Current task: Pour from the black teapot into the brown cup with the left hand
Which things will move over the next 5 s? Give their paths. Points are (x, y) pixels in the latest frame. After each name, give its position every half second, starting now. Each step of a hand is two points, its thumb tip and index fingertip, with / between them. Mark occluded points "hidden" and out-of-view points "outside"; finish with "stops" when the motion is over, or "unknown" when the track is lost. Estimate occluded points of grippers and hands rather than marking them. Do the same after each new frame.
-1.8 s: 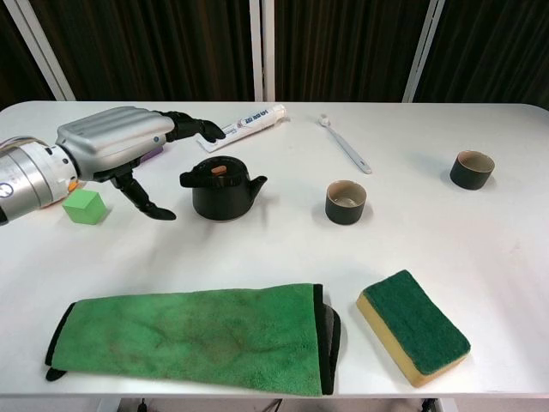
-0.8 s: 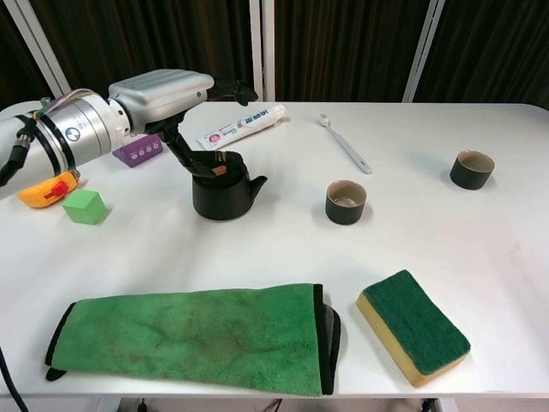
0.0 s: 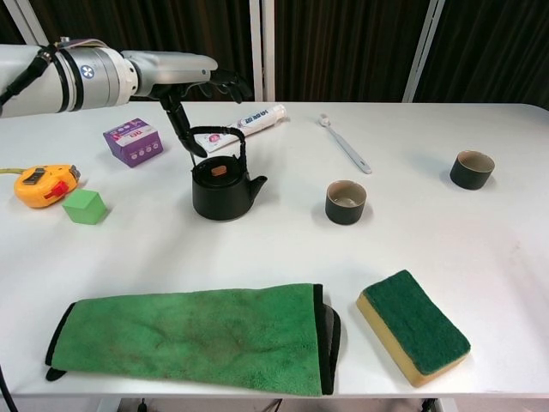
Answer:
black teapot: (223, 179) (223, 179) (223, 179) (223, 179) (223, 179) (223, 179) (219, 180) (220, 165) (224, 150) (227, 145) (227, 141)
silver and black robot hand: (205, 155)/(250, 96) (254, 124)/(256, 115) (256, 133)/(246, 135) (257, 143)/(236, 152) (252, 157)/(229, 156) (248, 167)/(222, 154) (243, 170)/(217, 149) (247, 154)/(217, 128) (256, 140)/(220, 110) (258, 130)/(221, 105) (254, 123)/(221, 102)

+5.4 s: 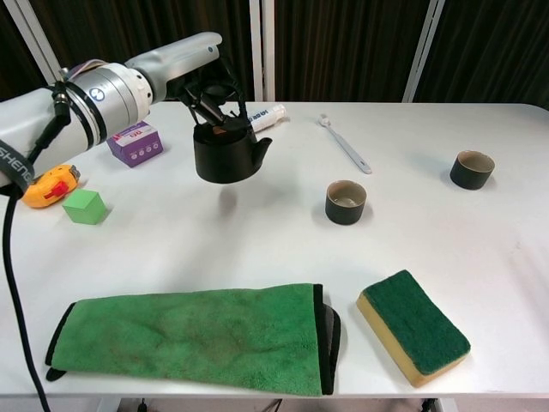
black teapot: (227, 137) (228, 134) (232, 136) (236, 139) (236, 141) (236, 140) (236, 141) (237, 146) (237, 147) (247, 149) (266, 151)
silver and black robot hand: (248, 124)/(220, 100) (249, 119)/(219, 98) (253, 118)/(220, 100) (261, 120)/(224, 102) (266, 118)/(224, 103) (265, 114)/(224, 102) (263, 116)/(224, 104) (262, 121)/(226, 108) (264, 128)/(232, 112) (278, 135)/(248, 115) (299, 139)/(271, 116)

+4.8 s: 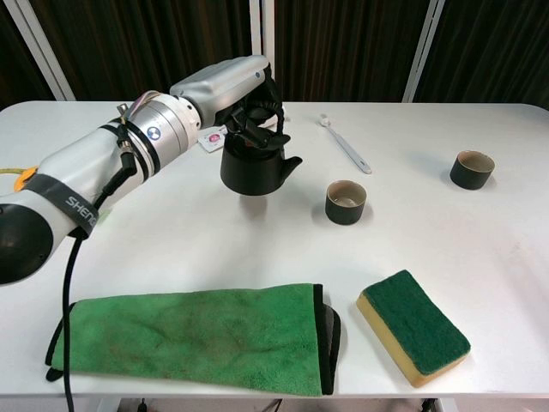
black teapot: (257, 151) (279, 150) (283, 151) (289, 149) (299, 148) (308, 145) (311, 143) stops
silver and black robot hand: (289, 138)/(260, 117) (314, 141)/(287, 116) (319, 142)/(294, 117) (326, 141)/(302, 115) (339, 141)/(316, 115) (349, 140)/(328, 113) (353, 140)/(334, 113) (353, 140)/(335, 114) (351, 143)/(335, 118) (353, 144)/(339, 120) (353, 144)/(340, 120)

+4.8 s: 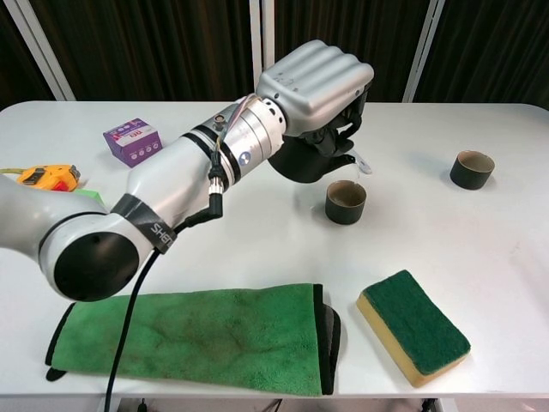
silver and black robot hand: (353, 144)/(340, 120) (353, 143)/(340, 120) (352, 144)/(340, 121) (351, 145)/(340, 121) (353, 145)/(343, 122) (354, 145)/(344, 121) (352, 144)/(342, 121) (349, 144)/(339, 121) (346, 145)/(336, 122) (348, 146)/(336, 122) (351, 127)/(330, 102)

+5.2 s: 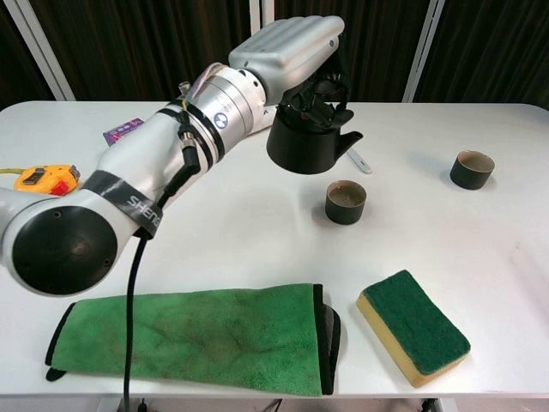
black teapot: (310, 126) (220, 141) (194, 152) (179, 166) (179, 177) (178, 180) stops
silver and black robot hand: (353, 114)/(325, 88) (249, 126)/(216, 102) (219, 137)/(187, 117) (202, 150)/(170, 133) (208, 162)/(172, 142) (218, 159)/(177, 146) (221, 143)/(183, 149) (224, 145)/(187, 146) (220, 144)/(193, 143) (189, 95)/(188, 40) outside

